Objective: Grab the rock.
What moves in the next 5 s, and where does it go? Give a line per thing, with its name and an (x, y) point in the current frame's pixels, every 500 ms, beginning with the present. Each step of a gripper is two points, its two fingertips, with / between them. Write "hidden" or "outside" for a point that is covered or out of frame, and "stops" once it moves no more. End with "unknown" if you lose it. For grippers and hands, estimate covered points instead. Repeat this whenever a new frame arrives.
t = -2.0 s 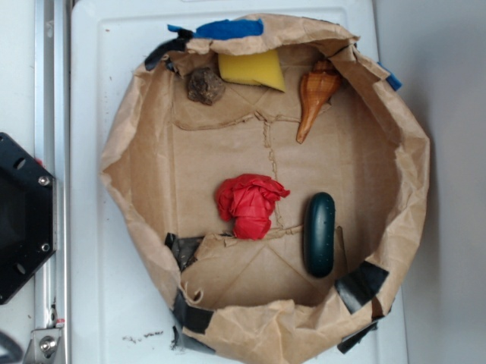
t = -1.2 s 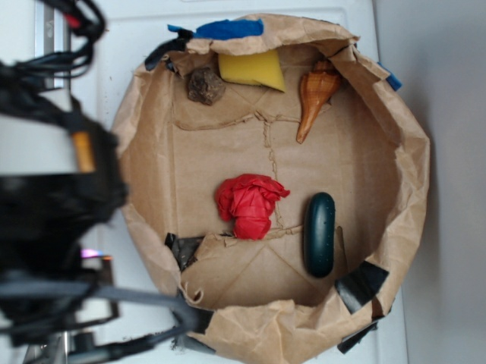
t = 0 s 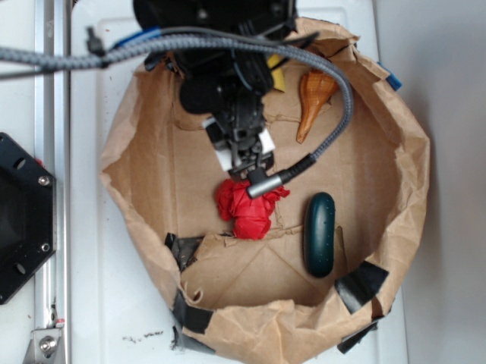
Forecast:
robot's right gripper: (209, 62)/(248, 145) (209, 62)/(248, 145) (215, 88)/(248, 162) (245, 110)/(275, 181) (239, 110)/(270, 179) (232, 86)/(274, 147) (230, 65)/(273, 122) (219, 63)/(260, 121) (208, 79)/(254, 138) (224, 99)/(275, 153) (218, 143)/(269, 199)

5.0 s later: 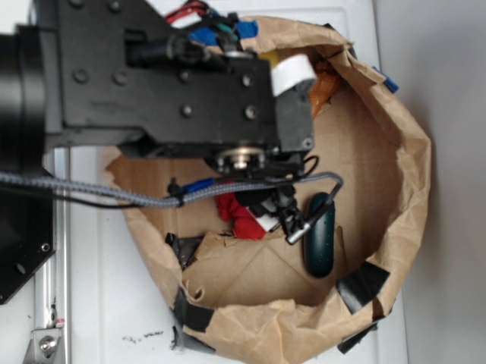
brown rock: hidden hidden hidden hidden hidden hidden hidden (207, 103) (200, 111) stops
crumpled red paper: (250, 205) (248, 206) (240, 212) (240, 208) stops
yellow sponge: (251, 68) hidden hidden (251, 66) (251, 66) (258, 67) (263, 70) (271, 74) stops
robot's right gripper: (218, 143)/(269, 199) (237, 140)/(289, 195) (210, 104)/(255, 157) (195, 84)/(240, 139) (197, 66)/(239, 121) (208, 56)/(237, 116) (212, 60)/(239, 114) (218, 68)/(237, 104) (223, 81)/(235, 104) (223, 90)/(231, 106) (211, 72)/(227, 107)

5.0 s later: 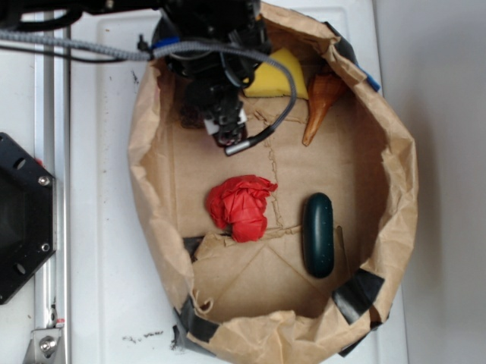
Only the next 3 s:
brown rock: (197, 111) hidden hidden hidden hidden hidden (207, 118)
robot's right gripper: (211, 72)/(227, 107) (193, 49)/(211, 112) (186, 44)/(200, 108) (189, 47)/(202, 112) (196, 67)/(207, 122) (198, 73)/(208, 117) (204, 78)/(221, 125)

